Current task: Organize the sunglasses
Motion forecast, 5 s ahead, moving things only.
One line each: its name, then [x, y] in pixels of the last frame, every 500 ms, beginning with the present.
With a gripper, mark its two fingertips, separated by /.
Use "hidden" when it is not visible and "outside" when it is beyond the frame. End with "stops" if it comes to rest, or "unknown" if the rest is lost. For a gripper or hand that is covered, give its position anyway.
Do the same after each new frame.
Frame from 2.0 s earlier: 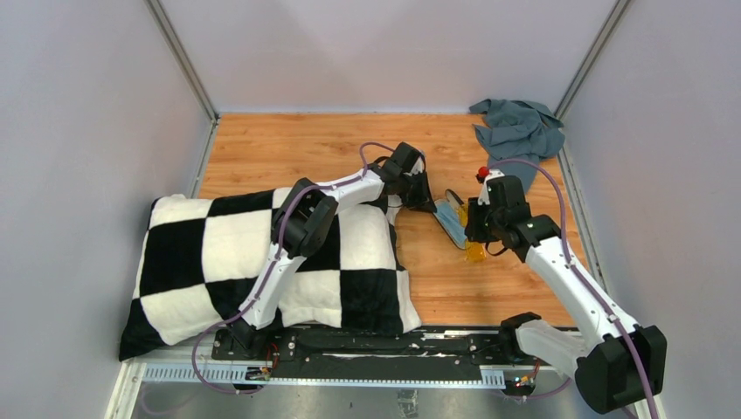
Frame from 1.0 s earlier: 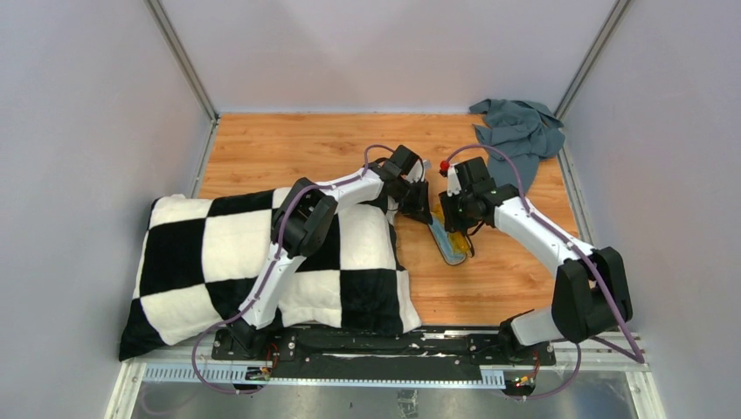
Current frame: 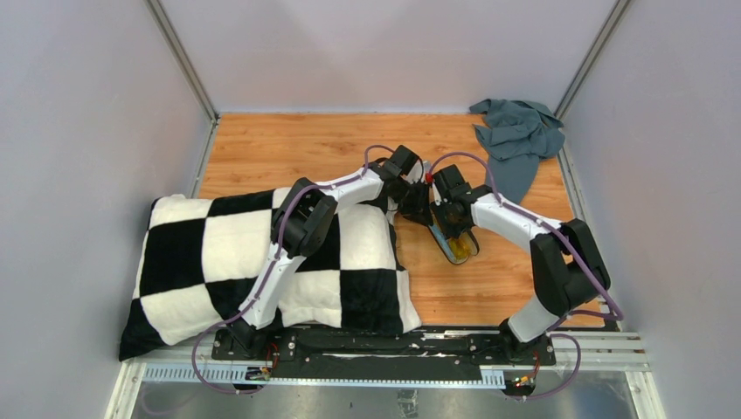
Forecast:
robot's left gripper: [427, 224]/[432, 224] [426, 221]/[432, 221] [427, 220]/[427, 220] [429, 218]/[429, 218] [429, 218]/[429, 218] [431, 218]/[431, 218] [431, 218]/[431, 218] [432, 217]/[432, 217] [433, 211]/[435, 211] [432, 201]/[434, 201] [421, 234]/[423, 234]
robot's right gripper: [447, 235]/[454, 233] [446, 236]/[452, 234] [445, 236]/[452, 234] [444, 236]/[451, 233] [444, 235]/[450, 233] [439, 239]/[447, 236] [435, 243]/[449, 236] [436, 244]/[452, 235] [454, 221]/[474, 217] [464, 218]/[481, 218] [473, 220]/[482, 222]

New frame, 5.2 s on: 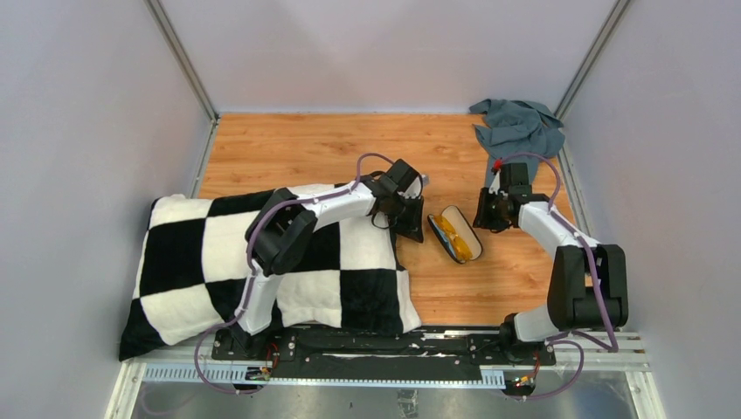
black glasses case: [455, 235] [452, 237] [445, 237] [441, 237] [441, 237] [444, 237] [448, 236] [453, 236] [453, 235] [452, 235] [457, 212]
robot's left gripper: [421, 240]/[423, 240] [429, 235]/[431, 235] [428, 236]/[430, 236] [426, 238]/[427, 238] [426, 238]/[427, 238] [426, 238]/[427, 238] [434, 237]/[435, 237] [442, 241]/[443, 241] [427, 219]/[429, 219] [416, 213]/[418, 214] [413, 218]/[416, 218]
robot's right gripper: [474, 224]/[480, 226] [468, 229]/[473, 230] [460, 230]/[466, 231] [454, 229]/[459, 229] [453, 229]/[458, 229] [452, 229]/[457, 229] [447, 226]/[452, 226] [443, 217]/[450, 216] [442, 229]/[464, 225] [440, 236]/[464, 230] [453, 225]/[467, 223]

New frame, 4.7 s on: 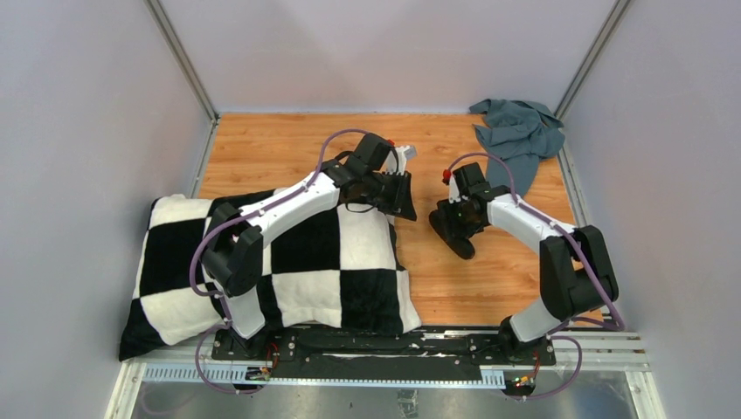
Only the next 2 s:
black glasses case: [453, 235] [462, 190] [447, 176] [440, 170] [439, 169]
robot's left gripper: [413, 218]/[416, 218] [409, 219]/[412, 220] [406, 219]/[409, 220] [399, 208]/[403, 210] [338, 183]/[346, 185]
robot's right gripper: [446, 238]/[461, 235] [457, 194]/[470, 191] [437, 171]/[458, 165] [454, 160]/[483, 157] [484, 220]/[513, 223]

